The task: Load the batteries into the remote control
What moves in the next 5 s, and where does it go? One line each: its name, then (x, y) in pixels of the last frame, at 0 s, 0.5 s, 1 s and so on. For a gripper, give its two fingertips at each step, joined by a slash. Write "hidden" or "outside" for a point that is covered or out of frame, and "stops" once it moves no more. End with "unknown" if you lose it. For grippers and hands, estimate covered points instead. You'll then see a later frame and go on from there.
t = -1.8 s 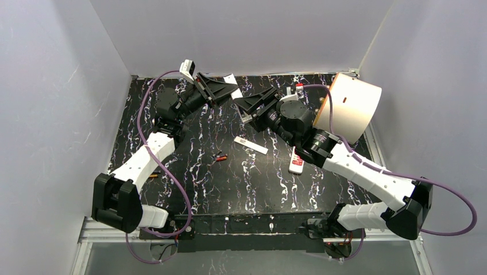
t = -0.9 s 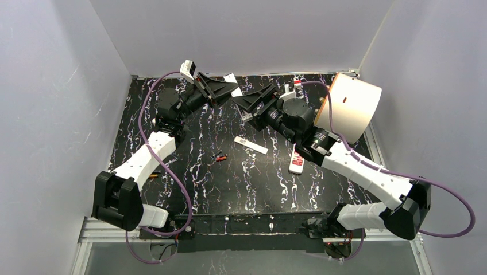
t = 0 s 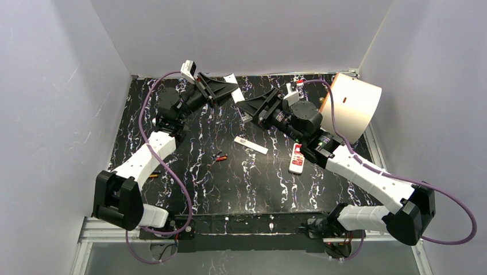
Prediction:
white remote control: (237, 98) (223, 111) (199, 127) (187, 135) (185, 136) (184, 137) (179, 136) (172, 136) (169, 134) (171, 134) (177, 135)
robot's left gripper: (238, 88)/(237, 86) (222, 101)/(224, 100) (198, 120)/(201, 119) (178, 124)/(181, 123) (182, 125)/(185, 124) (183, 125)/(186, 125) (176, 123)/(179, 122) (167, 125)/(171, 123) (164, 123)/(168, 122) (166, 123)/(169, 122) (172, 123)/(176, 122)
robot's right gripper: (237, 103)/(243, 112) (255, 99)/(266, 107) (232, 148)/(246, 145) (213, 149)/(225, 145) (216, 152)/(225, 152) (214, 152)/(224, 152) (210, 156)/(219, 154) (206, 153)/(217, 150) (207, 151)/(214, 148) (211, 146)/(216, 145) (220, 143)/(222, 142)

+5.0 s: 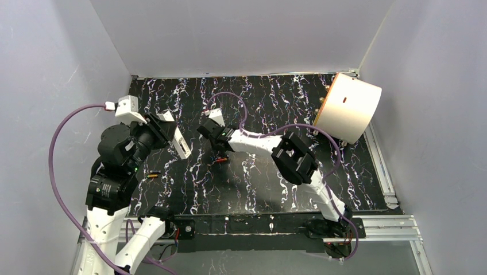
white remote control: (177, 135) (207, 131) (225, 129) (228, 125) (228, 123) (228, 124) (228, 123) (228, 120) (228, 114) (226, 102) (225, 98)
black battery: hidden hidden hidden hidden (235, 132) (233, 132) (233, 132) (234, 130) (235, 124) (234, 111) (233, 106)
robot's left gripper: (172, 123)/(176, 122) (204, 122)/(207, 120) (225, 121)/(226, 119) (228, 115)/(229, 113) (227, 113)/(228, 111) (226, 116)/(227, 114) (226, 116)/(227, 113) (226, 113)/(227, 110) (226, 106)/(226, 103) (224, 92)/(223, 89) (223, 88)/(221, 84)
robot's right gripper: (219, 143)/(221, 142) (238, 125)/(240, 125) (236, 124)/(237, 124) (235, 130)/(237, 130) (236, 132)/(237, 132) (234, 132)/(237, 132) (232, 130)/(238, 131) (227, 123)/(240, 126) (240, 109)/(250, 117) (240, 96)/(244, 107) (234, 98)/(237, 108)

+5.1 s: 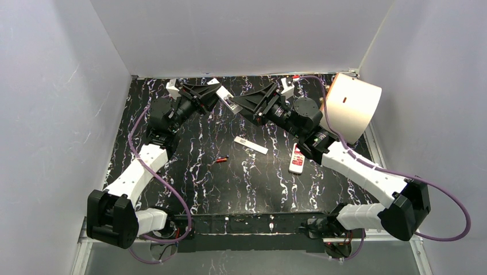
white remote control: (225, 96) (225, 96) (225, 97) (227, 100) (226, 101) (227, 104) (228, 106) (227, 110) (226, 114) (225, 115) (233, 125)
black battery: (233, 105) (233, 105) (233, 106) (234, 111) (234, 112) (235, 114) (236, 117) (235, 118) hidden hidden hidden
robot's left gripper: (223, 89)/(221, 86) (223, 90)/(222, 86) (224, 90)/(223, 87) (224, 91)/(223, 88) (225, 94)/(225, 92) (226, 96)/(225, 94) (226, 97)/(225, 95) (225, 102)/(225, 100) (222, 106)/(222, 104) (221, 107)/(221, 104) (216, 116)/(218, 107)
robot's right gripper: (234, 98)/(237, 107) (231, 99)/(234, 108) (231, 102)/(233, 108) (235, 101)/(238, 112) (230, 115)/(236, 117) (231, 117)/(235, 122) (237, 113)/(238, 116) (229, 98)/(244, 95) (217, 130)/(234, 114) (220, 123)/(230, 115) (223, 127)/(229, 121)

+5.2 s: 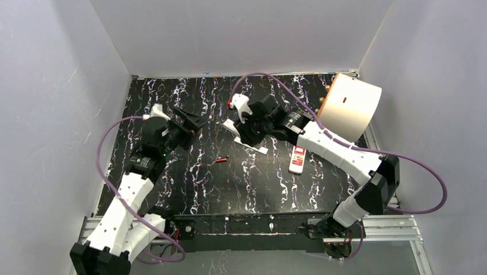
white remote control: (241, 133) (240, 172) (240, 175) (240, 178) stops
robot's left gripper: (200, 132)/(207, 118) (182, 153)/(194, 138) (172, 155)/(186, 140) (172, 155)/(187, 140) (189, 143)/(203, 131) (217, 132)/(230, 126) (226, 132)/(235, 128) (231, 136)/(237, 133) (235, 139)/(238, 137) (237, 137)/(239, 136) (239, 137)/(240, 136)
robot's right gripper: (241, 141)/(245, 135) (242, 179)/(244, 172) (243, 186)/(244, 179) (244, 189)/(245, 178) (244, 164)/(252, 152) (266, 152)/(277, 154) (262, 150)/(271, 154) (260, 147)/(268, 151) (259, 146)/(267, 150) (261, 147)/(269, 150) (263, 149)/(271, 149)

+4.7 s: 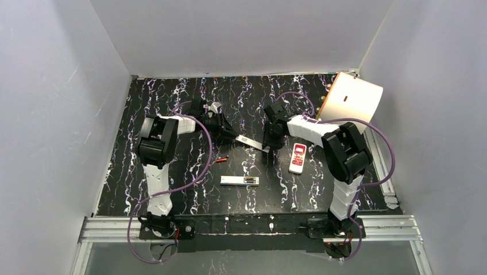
white battery cover: (253, 144) (253, 142) (255, 140) (256, 138) (255, 135) (249, 120) (250, 107) (249, 105) (251, 124) (246, 162) (239, 173)
robot's left gripper: (238, 137)/(240, 135) (240, 135)/(241, 134) (243, 132)/(243, 132) (247, 136)/(249, 135) (248, 134)/(248, 134) (238, 123)/(238, 123) (235, 109)/(235, 109) (234, 108)/(234, 108) (222, 113)/(227, 106) (205, 162)/(217, 153) (208, 177)/(219, 168)
robot's right gripper: (262, 148)/(270, 149) (264, 149)/(271, 149) (265, 150)/(272, 150) (267, 150)/(273, 149) (266, 150)/(273, 149) (262, 128)/(277, 129) (264, 104)/(271, 110) (263, 104)/(264, 105) (264, 117)/(265, 117) (255, 161)/(255, 161) (250, 170)/(250, 170)

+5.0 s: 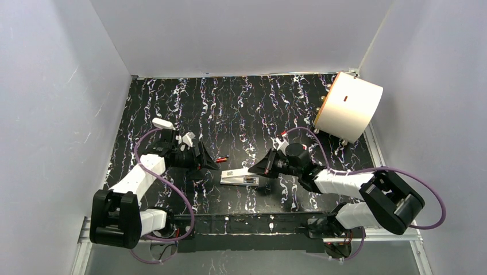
robot's left gripper: (208, 177)/(219, 168) (210, 177)/(219, 169) (211, 178)/(220, 171) (213, 180)/(221, 172) (215, 182)/(223, 176) (217, 182)/(224, 178) (219, 183)/(224, 180) (222, 182)/(225, 180) stops
robot's right gripper: (250, 170)/(250, 170) (250, 174)/(250, 174) (249, 174)/(249, 175) (250, 177)/(250, 177) (252, 177)/(252, 177) (252, 177)/(252, 177) (253, 177)/(253, 177) (251, 177)/(257, 179) (259, 175)/(269, 179) (259, 176)/(265, 177) (261, 177)/(261, 177)

